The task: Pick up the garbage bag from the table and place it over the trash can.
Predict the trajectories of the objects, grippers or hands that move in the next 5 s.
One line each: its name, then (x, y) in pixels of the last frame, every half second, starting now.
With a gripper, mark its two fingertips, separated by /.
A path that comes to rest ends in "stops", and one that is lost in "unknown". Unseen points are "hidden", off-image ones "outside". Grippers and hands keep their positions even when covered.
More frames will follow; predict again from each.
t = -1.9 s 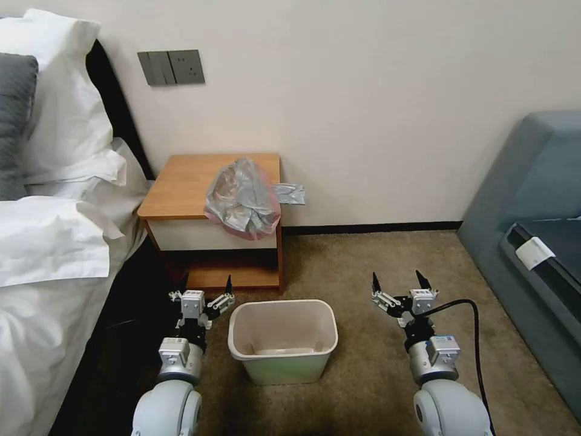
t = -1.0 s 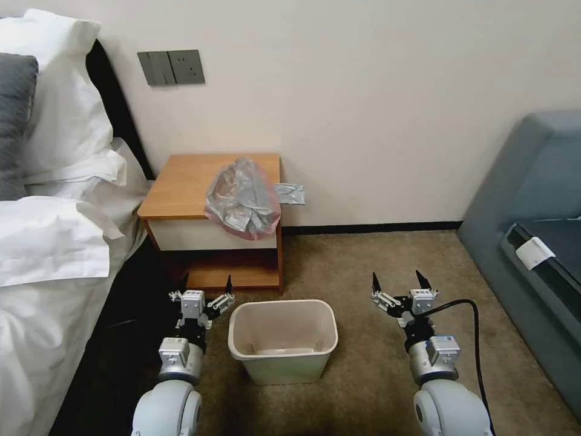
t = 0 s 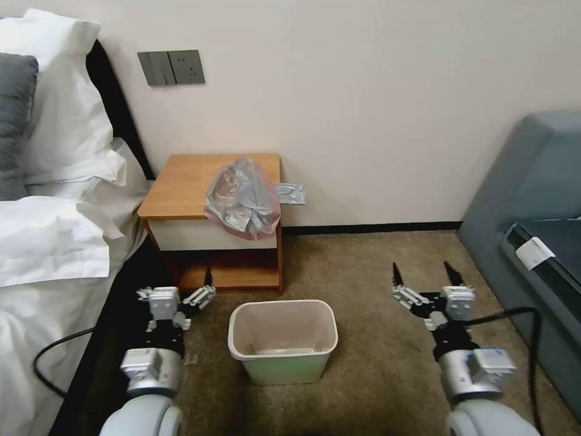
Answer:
gray garbage bag: (246, 198) (246, 198) (246, 198) (246, 198) (246, 198) (246, 198) (245, 198) (244, 223) (242, 263) (240, 304) (241, 324)
robot's left gripper: (161, 267)/(209, 265) (109, 264)/(171, 257) (146, 265)/(201, 268) (138, 274)/(193, 275) (135, 293)/(192, 293) (129, 304)/(188, 303) (129, 305)/(188, 303) (129, 304)/(188, 303) (132, 301)/(191, 301) stops
robot's right gripper: (445, 265)/(395, 265) (436, 270)/(385, 269) (408, 268)/(372, 257) (361, 254)/(348, 232) (317, 225)/(310, 200) (298, 213)/(294, 187) (294, 200)/(290, 188) (290, 199)/(290, 199) (284, 239)/(284, 239) (282, 289)/(282, 289) (288, 308)/(287, 308)

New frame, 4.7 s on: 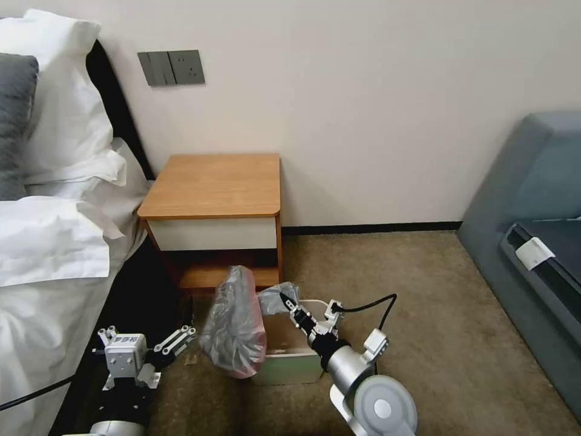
gray garbage bag: (240, 321) (241, 327) (243, 331) stops
robot's left gripper: (132, 297)/(191, 297) (136, 299)/(194, 299) (138, 298)/(195, 297) (137, 296)/(194, 296) (144, 294)/(200, 294) (180, 304)/(227, 304) (196, 318)/(232, 317) (206, 313)/(245, 313) (213, 319)/(250, 320) (201, 320)/(239, 320) (200, 324)/(236, 323)
robot's right gripper: (282, 297)/(282, 297) (291, 315)/(289, 314) (307, 318)/(287, 316) (314, 319)/(283, 317) (317, 312)/(286, 309) (336, 301)/(305, 295) (343, 301)/(312, 293) (341, 302)/(309, 295) (339, 305)/(308, 296) stops

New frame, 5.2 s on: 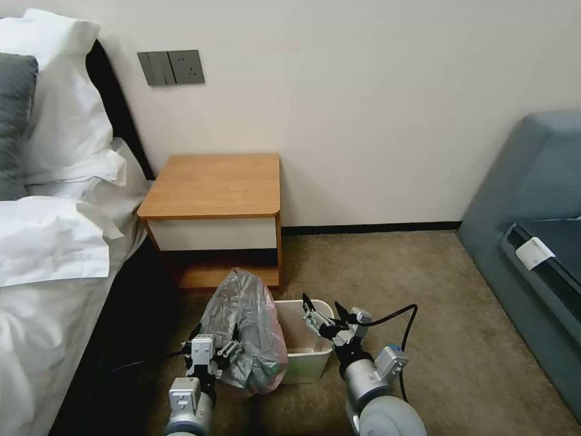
gray garbage bag: (244, 332) (249, 332) (251, 331) (252, 330) (255, 332) (258, 332) (258, 330) (255, 330) (248, 320) (242, 313) (240, 311)
pale green trash can: (282, 342) (282, 342) (282, 342) (282, 342) (282, 342) (282, 342) (282, 341) (281, 342) (279, 331) (277, 324) (275, 320)
robot's left gripper: (201, 326)/(237, 325) (206, 329)/(242, 328) (214, 329)/(248, 328) (203, 322)/(237, 319) (213, 324)/(242, 321) (221, 326)/(249, 323) (226, 324)/(248, 321) (230, 326)/(239, 325) (231, 315)/(234, 314) (219, 299)/(223, 299) (218, 296)/(222, 296)
robot's right gripper: (336, 305)/(305, 296) (337, 305)/(306, 296) (338, 304)/(307, 295) (335, 305)/(305, 296) (336, 306)/(305, 297) (337, 307)/(306, 298) (338, 309)/(308, 299) (338, 307)/(307, 298) (336, 295)/(303, 290) (294, 300)/(260, 311) (282, 295)/(249, 300)

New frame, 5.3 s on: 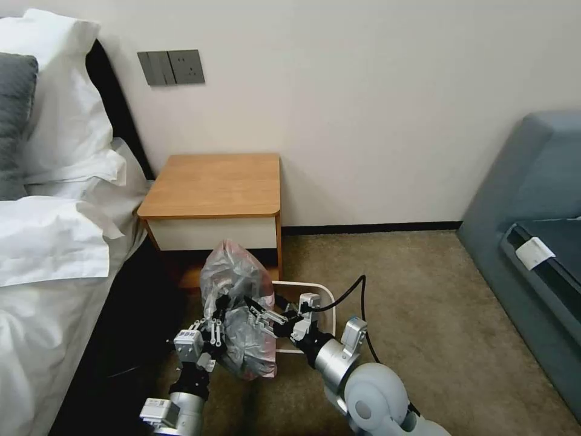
pale green trash can: (274, 319) (273, 317) (266, 314) (257, 311) (255, 309) (253, 308) (252, 307) (253, 308) (254, 309) stops
robot's left gripper: (217, 295)/(221, 295) (217, 295)/(220, 295) (209, 299)/(213, 298) (194, 298)/(197, 297) (194, 296)/(197, 295) (191, 288)/(194, 288) (193, 285)/(196, 284) (192, 284)/(196, 284) (195, 284)/(198, 284) (196, 279)/(200, 279) (198, 276)/(202, 276)
robot's right gripper: (270, 295)/(247, 300) (262, 294)/(256, 295) (265, 294)/(265, 294) (294, 275)/(294, 275) (300, 276)/(290, 282) (312, 266)/(286, 292) (305, 263)/(279, 296) (284, 279)/(272, 294) (279, 284)/(279, 284) (300, 274)/(288, 290) (305, 276)/(284, 306)

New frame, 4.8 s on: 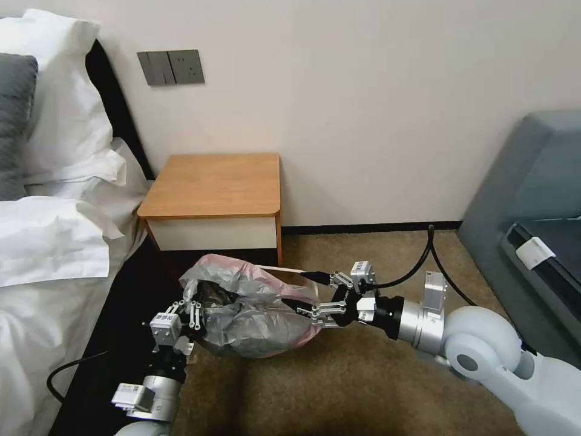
gray garbage bag: (248, 305) (249, 304) (249, 306) (254, 306) (259, 305) (259, 304) (257, 302) (255, 301) (256, 298) (262, 297) (265, 299)
robot's left gripper: (197, 277)/(201, 277) (198, 275)/(202, 275) (198, 277)/(202, 277) (201, 278)/(204, 278) (209, 279)/(213, 280) (200, 277)/(204, 277) (199, 274)/(202, 275) (200, 275)/(204, 275) (200, 275)/(203, 275) (208, 277)/(212, 277) (209, 275)/(212, 275)
robot's right gripper: (305, 275)/(287, 300) (296, 284)/(281, 306) (288, 294)/(285, 299) (290, 278)/(289, 279) (303, 238)/(303, 238) (309, 254)/(301, 264) (307, 268)/(289, 294) (300, 274)/(290, 288) (302, 269)/(302, 269) (316, 253)/(316, 253) (324, 268)/(324, 268)

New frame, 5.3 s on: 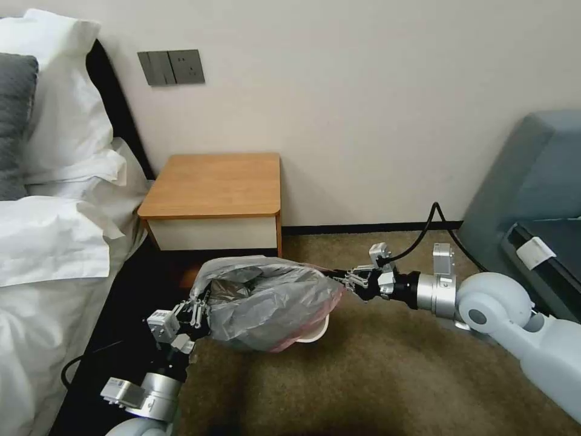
gray garbage bag: (265, 302) (262, 297) (259, 293) (256, 289) (254, 283) stops
pale green trash can: (266, 304) (264, 300) (262, 297) (258, 293) (256, 287) stops
robot's left gripper: (206, 275)/(209, 275) (204, 272)/(207, 272) (204, 272)/(207, 271) (201, 269)/(204, 269) (197, 266)/(200, 265) (201, 265)/(203, 264) stops
robot's right gripper: (323, 274)/(323, 274) (322, 278)/(320, 280) (330, 276)/(320, 292) (339, 280)/(325, 317) (328, 310)/(305, 322) (297, 312)/(275, 315) (280, 308)/(264, 312) (273, 315)/(271, 316) (273, 320)/(272, 320) (275, 341)/(275, 341) (289, 325)/(281, 333)

